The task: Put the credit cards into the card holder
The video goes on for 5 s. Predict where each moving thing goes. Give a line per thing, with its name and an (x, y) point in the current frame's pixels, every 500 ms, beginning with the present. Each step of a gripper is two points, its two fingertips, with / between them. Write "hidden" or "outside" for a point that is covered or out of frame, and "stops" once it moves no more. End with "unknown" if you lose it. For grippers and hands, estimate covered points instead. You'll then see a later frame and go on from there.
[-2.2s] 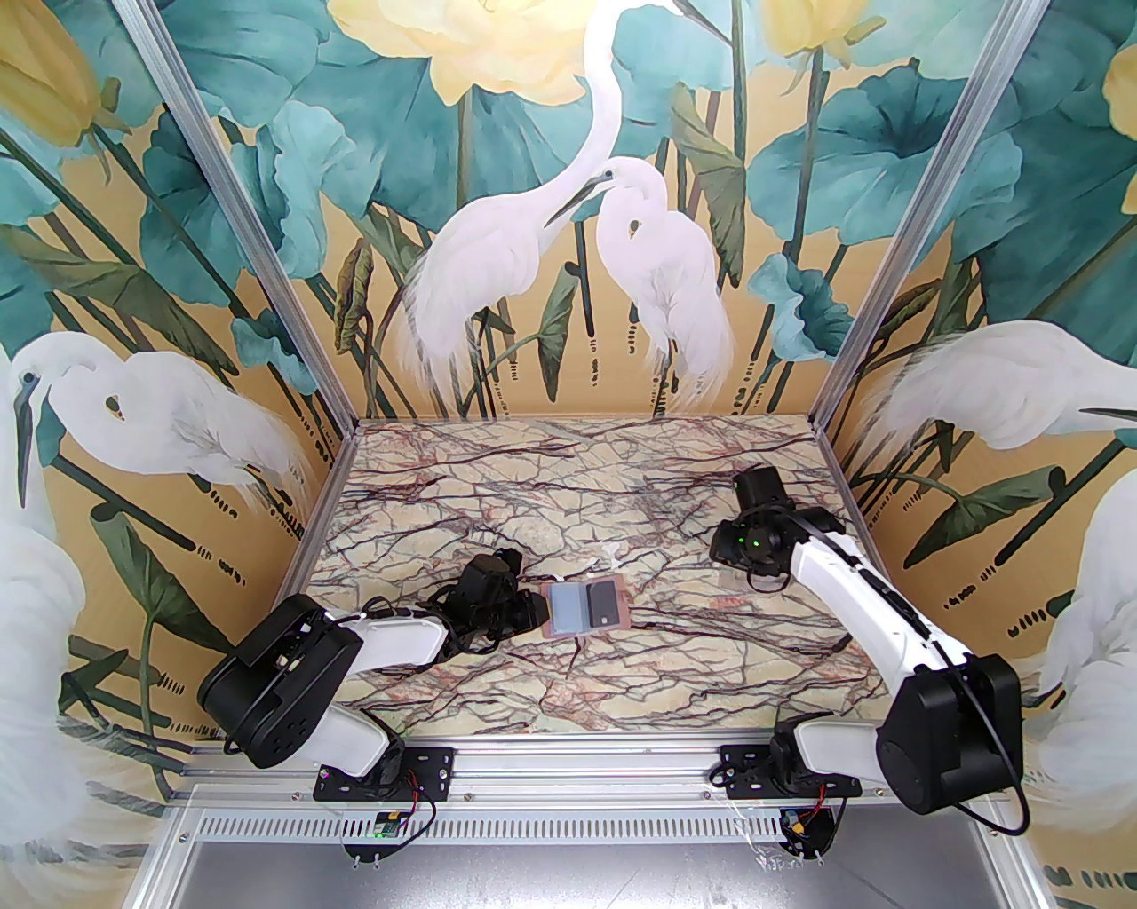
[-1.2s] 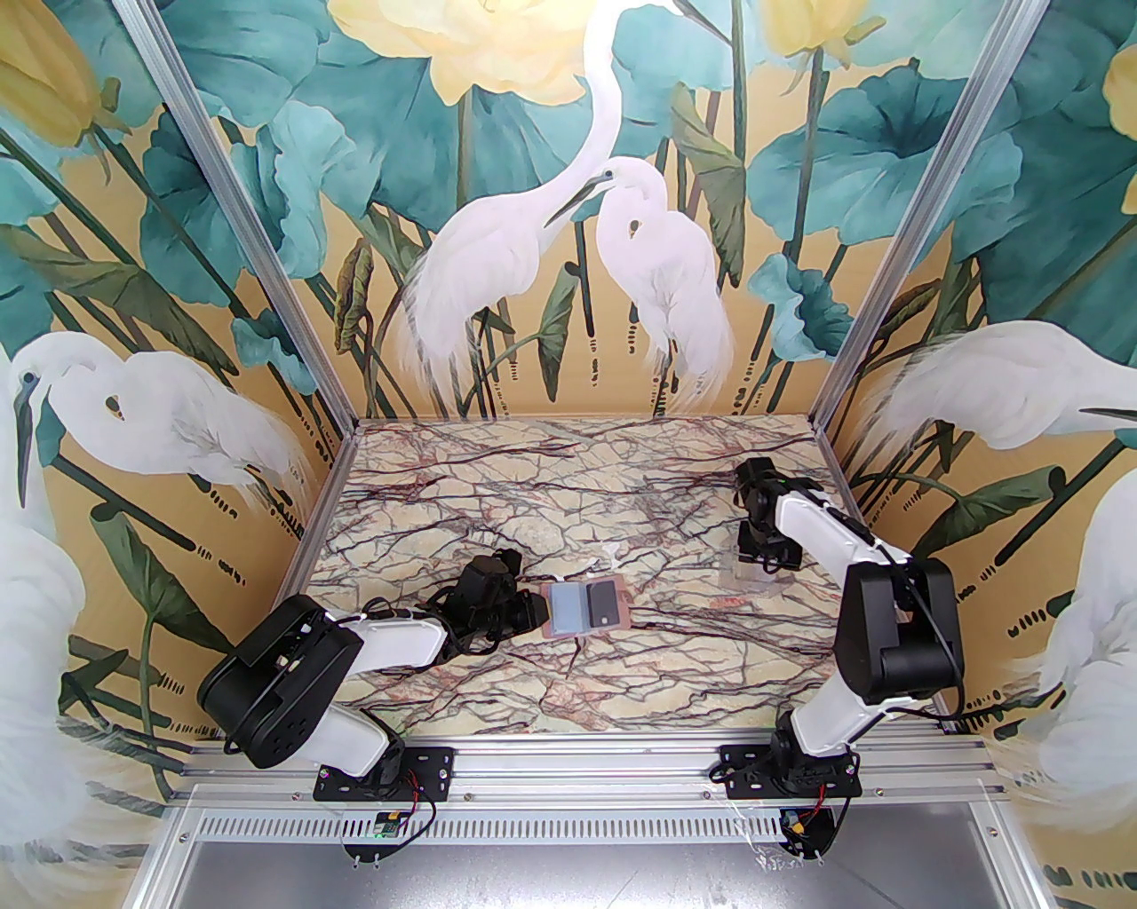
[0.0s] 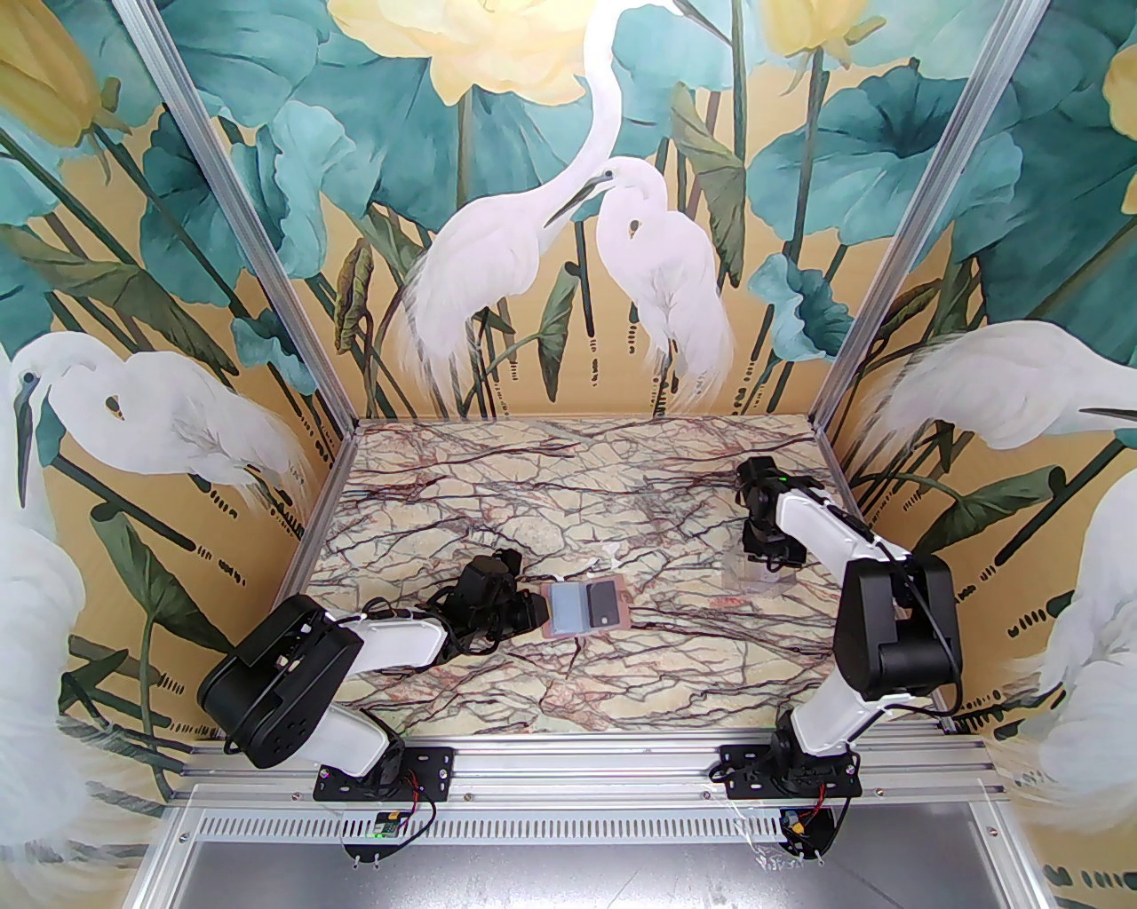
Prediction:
white credit card with magnetic stripe: (760, 563) (760, 563) (760, 565) (760, 565) (760, 565) (763, 563) (765, 563) (768, 562) (759, 553) (687, 529) (598, 575)
right gripper: (751, 561)/(755, 549) (753, 559)/(757, 549) (751, 563)/(755, 552) (751, 563)/(755, 552) (753, 561)/(755, 554) (755, 559)/(757, 553) (757, 556)/(758, 551) (757, 555)/(759, 550) (749, 548)/(751, 542) (691, 533)/(692, 526) (601, 575)/(601, 568)

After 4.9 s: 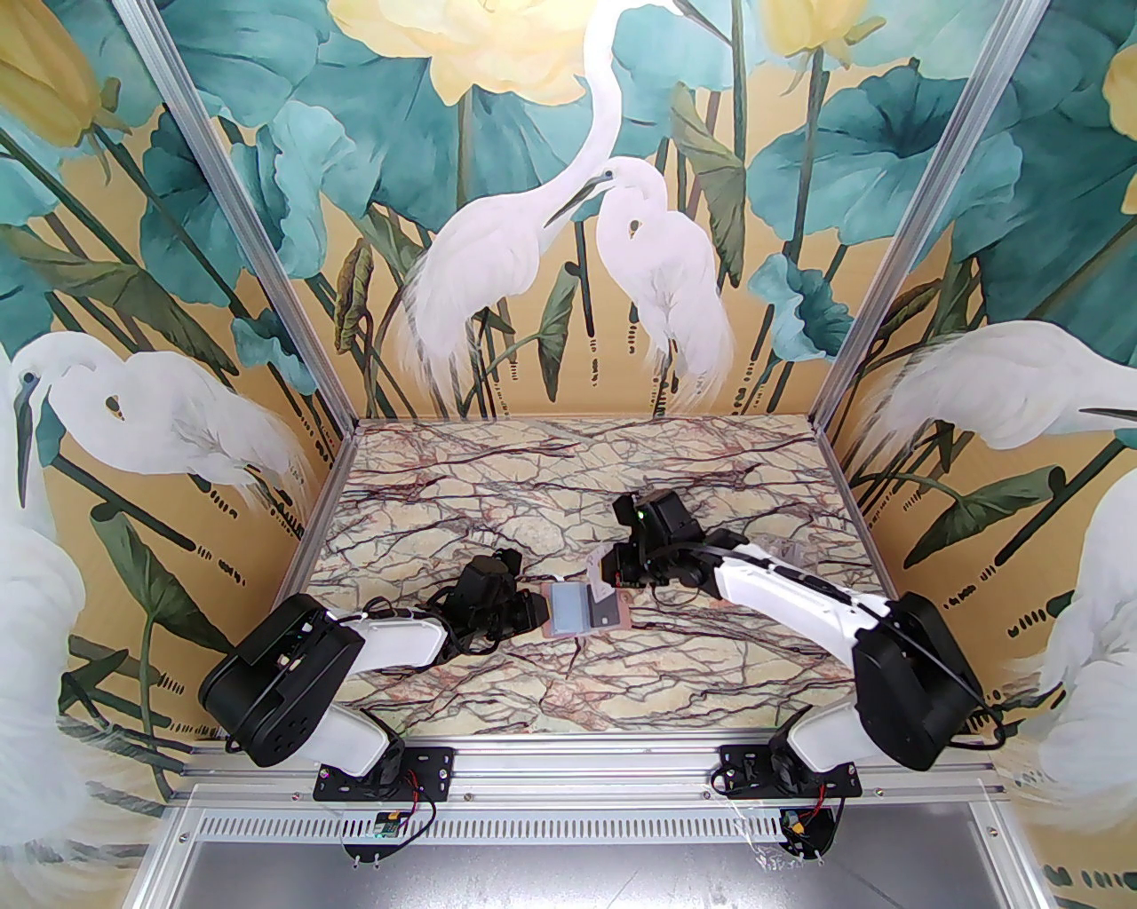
white credit card with magnetic stripe: (600, 572) (587, 588) (590, 593) stops
right gripper: (604, 572)/(604, 565) (589, 586)/(589, 579) (590, 591)/(590, 584) stops

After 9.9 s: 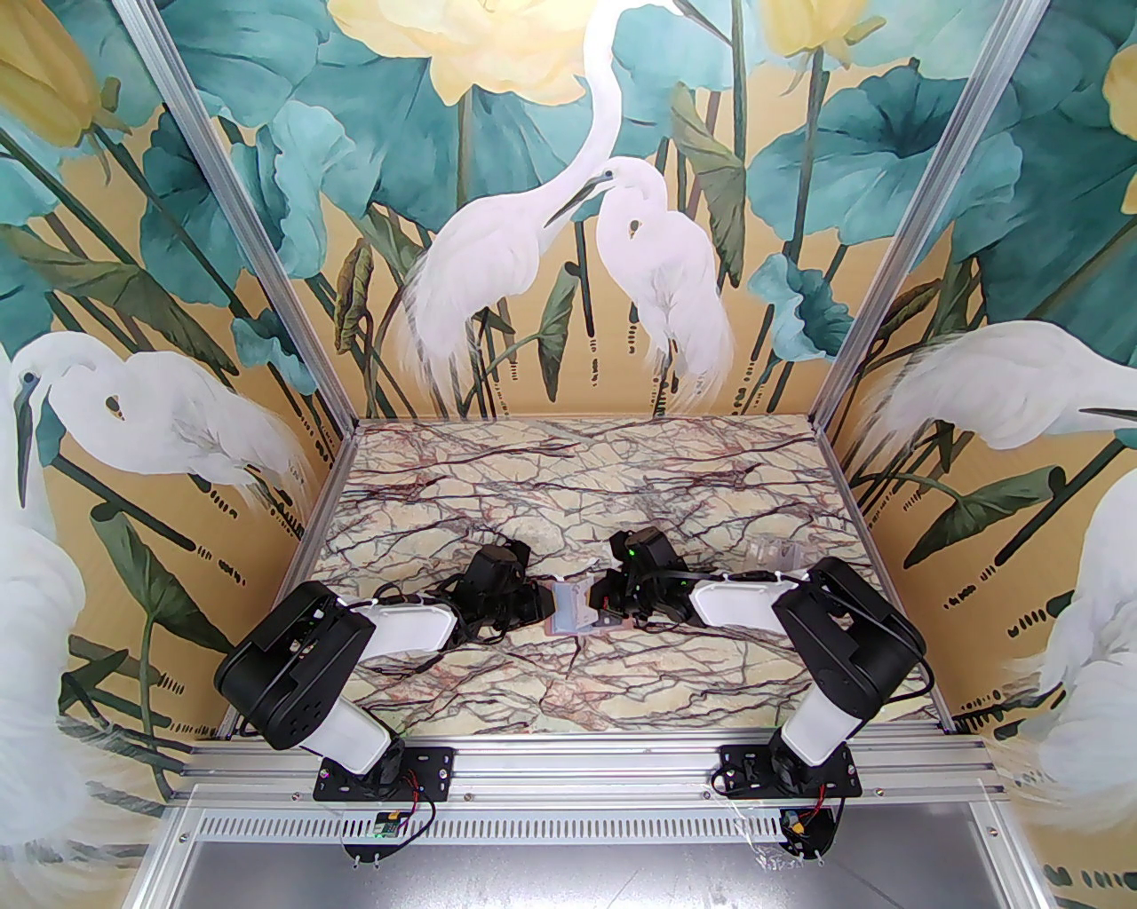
right gripper: (590, 600)/(590, 593) (586, 602)/(586, 595) (585, 601)/(585, 594) (584, 600)/(584, 593) (580, 600)/(580, 593) (577, 600)/(577, 593) (577, 600)/(577, 593) (574, 600)/(574, 592) (569, 600)/(569, 590) stops

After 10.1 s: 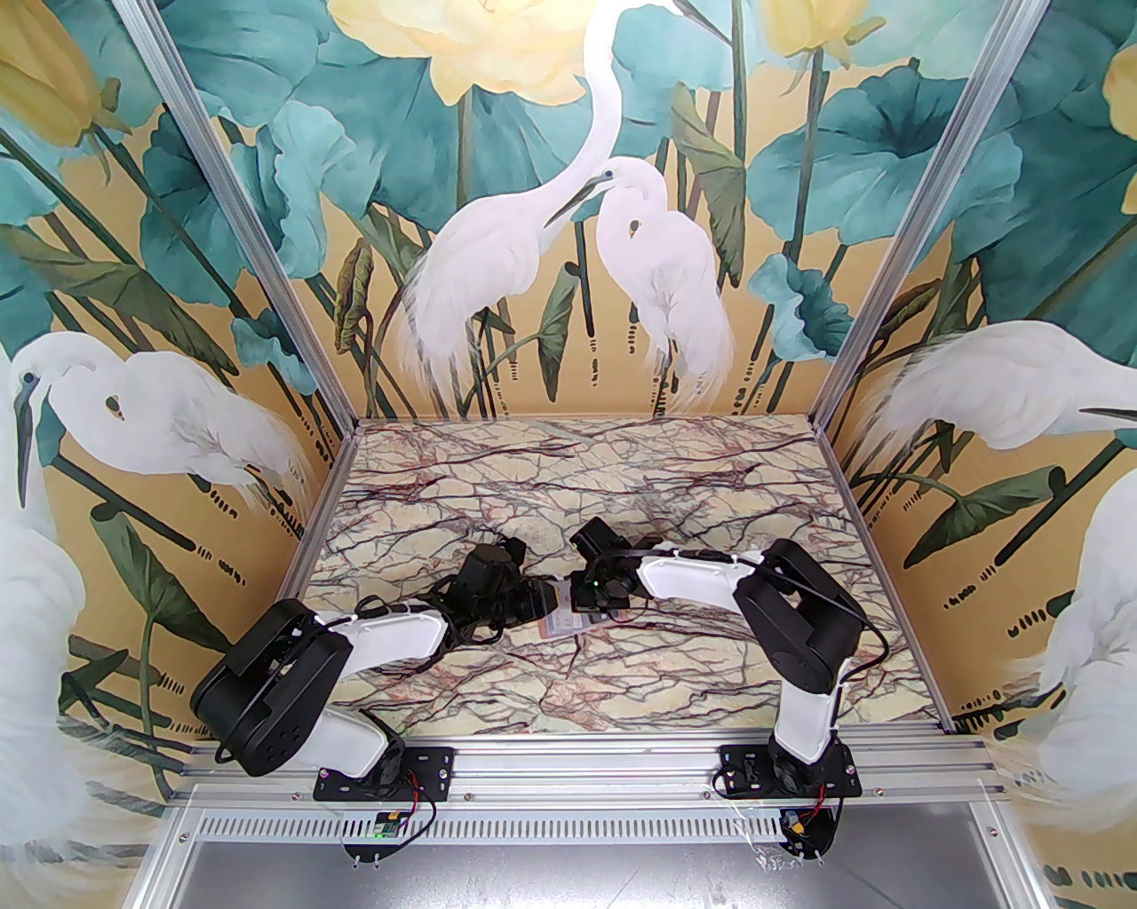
white credit card with magnetic stripe: (565, 607) (565, 607) (565, 607) (565, 607) (565, 607) (568, 606) (580, 601) (593, 600) stops
left gripper: (556, 604)/(554, 591) (557, 602)/(556, 592) (558, 601)/(556, 592) (560, 601)/(558, 592) (563, 602)/(561, 593) (569, 598)/(567, 589) (586, 588)/(584, 579) (593, 588)/(591, 576) (584, 597)/(581, 581) (560, 609)/(557, 596) (545, 616)/(544, 605)
right gripper: (576, 607)/(574, 598) (576, 607)/(574, 598) (576, 607)/(574, 598) (576, 607)/(574, 598) (576, 607)/(574, 598) (577, 604)/(577, 595) (607, 592)/(607, 582) (626, 592)/(626, 582) (632, 589)/(632, 578) (705, 564)/(707, 553) (760, 549)/(765, 537)

